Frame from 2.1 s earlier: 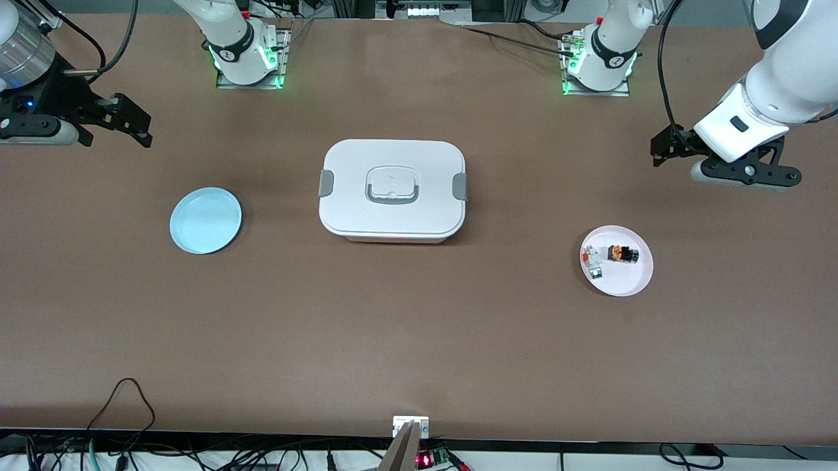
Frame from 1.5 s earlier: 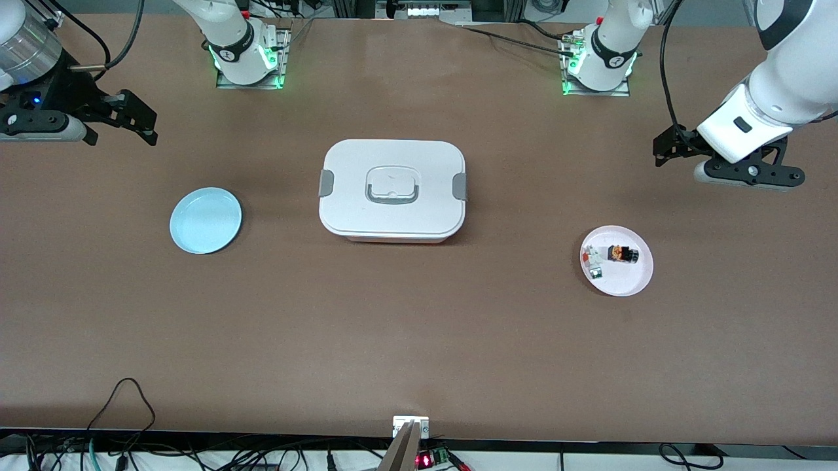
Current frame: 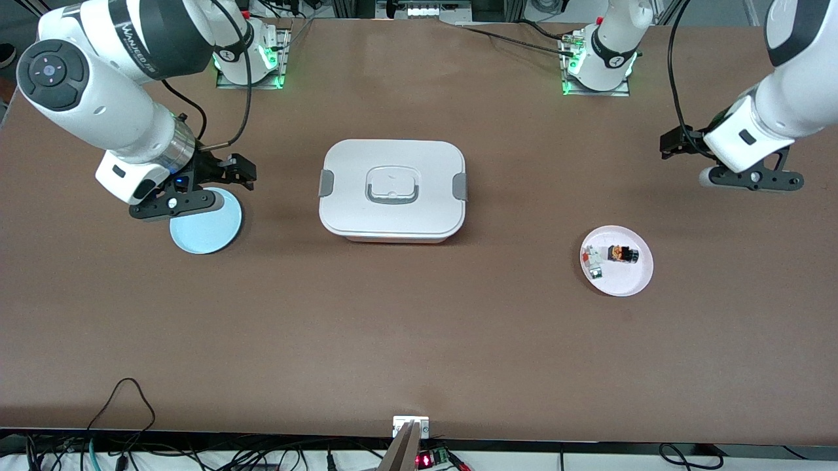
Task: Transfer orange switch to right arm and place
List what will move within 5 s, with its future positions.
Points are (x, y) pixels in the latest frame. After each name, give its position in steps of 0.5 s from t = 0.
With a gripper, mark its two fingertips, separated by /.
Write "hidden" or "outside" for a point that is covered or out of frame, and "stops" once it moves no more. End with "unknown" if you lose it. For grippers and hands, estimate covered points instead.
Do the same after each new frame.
orange and black switch: (623, 254) (623, 254) (623, 254) (623, 254) (623, 254) (624, 254) (628, 254) (640, 250) (628, 233) (587, 219) (527, 199)
robot's left gripper: (664, 154)/(713, 159) (649, 189)/(694, 193) (637, 225)/(677, 231) (614, 243)/(650, 249) (605, 250)/(639, 256) (608, 253)/(633, 257) (615, 261)/(641, 266) (633, 250)/(661, 258) (618, 228)/(643, 240) (572, 209)/(593, 226) (516, 178)/(526, 209)
robot's right gripper: (202, 194)/(248, 187) (215, 194)/(260, 186) (214, 197)/(259, 189) (194, 202)/(238, 198) (187, 206)/(229, 203) (187, 206)/(230, 203) (187, 206)/(230, 203) (195, 203)/(237, 199) (235, 190)/(269, 182) (272, 177)/(294, 168) (296, 171)/(306, 164)

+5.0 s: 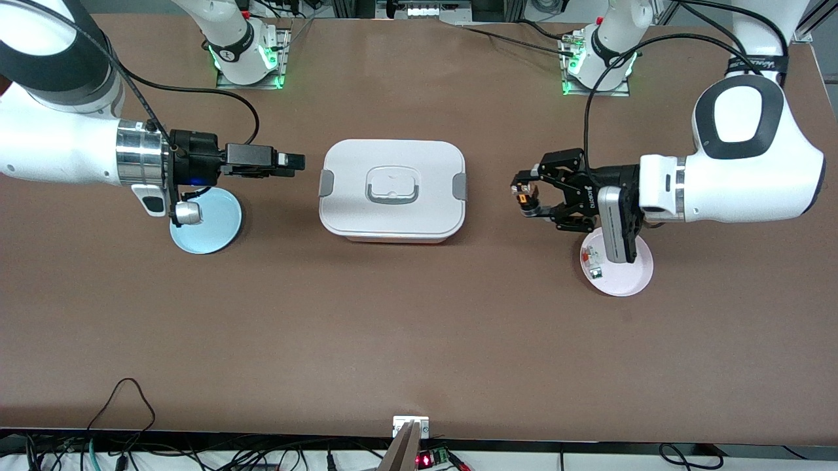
orange and black switch: (528, 199) (467, 193) (408, 202) (391, 203) (386, 198) (384, 196) (384, 195) (384, 195) (384, 194) (381, 191) (377, 186)
robot's left gripper: (517, 178)/(527, 209) (467, 167)/(466, 209) (402, 179)/(404, 221) (385, 179)/(389, 220) (379, 174)/(382, 215) (379, 174)/(382, 215) (379, 175)/(382, 215) (379, 174)/(381, 215) (384, 168)/(387, 222) (418, 169)/(417, 222) (504, 179)/(504, 222)
robot's right gripper: (295, 171)/(306, 164) (315, 178)/(313, 176) (360, 181)/(356, 186) (389, 179)/(386, 186) (392, 204)/(388, 213) (398, 208)/(395, 214) (398, 209)/(396, 214) (398, 209)/(397, 213) (398, 207)/(397, 210) (397, 207)/(396, 210) (376, 194)/(384, 191)

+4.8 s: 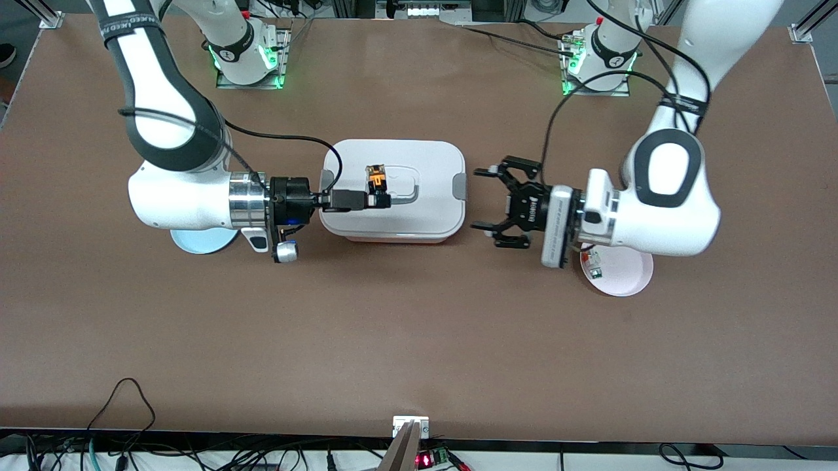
orange and black switch: (377, 186) hidden hidden hidden hidden (198, 228) (202, 228) stops
robot's left gripper: (474, 173)/(471, 221) (541, 187)/(554, 223) (584, 183)/(615, 211) (611, 171)/(654, 195) (645, 163)/(696, 181) (681, 178)/(734, 189) (675, 177)/(727, 182) stops
robot's right gripper: (387, 202)/(391, 201) (325, 185)/(337, 176) (246, 197)/(258, 184) (206, 222)/(213, 206) (202, 237)/(207, 222) (202, 234)/(206, 220) (212, 235)/(216, 222) (212, 239)/(218, 220) (197, 245)/(211, 213) (166, 235)/(193, 205) (151, 212)/(192, 192)

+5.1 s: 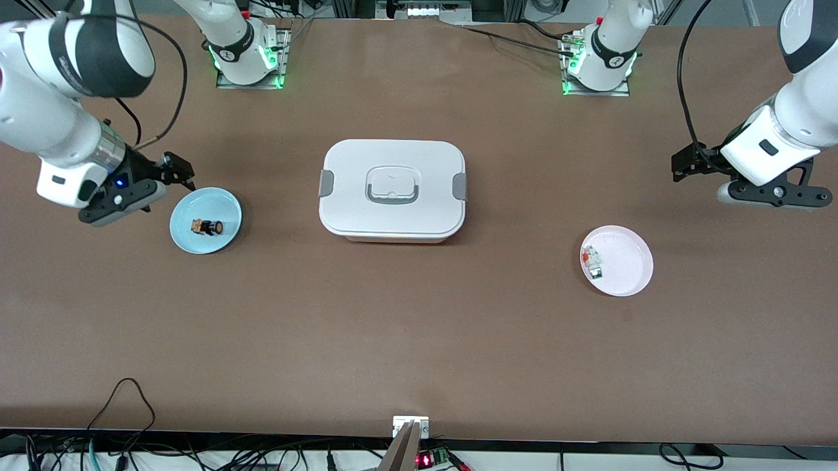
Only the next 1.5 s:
robot's right gripper: (148, 207)/(190, 188) (115, 168)/(165, 157) (96, 158)/(147, 150) (81, 147)/(133, 145)

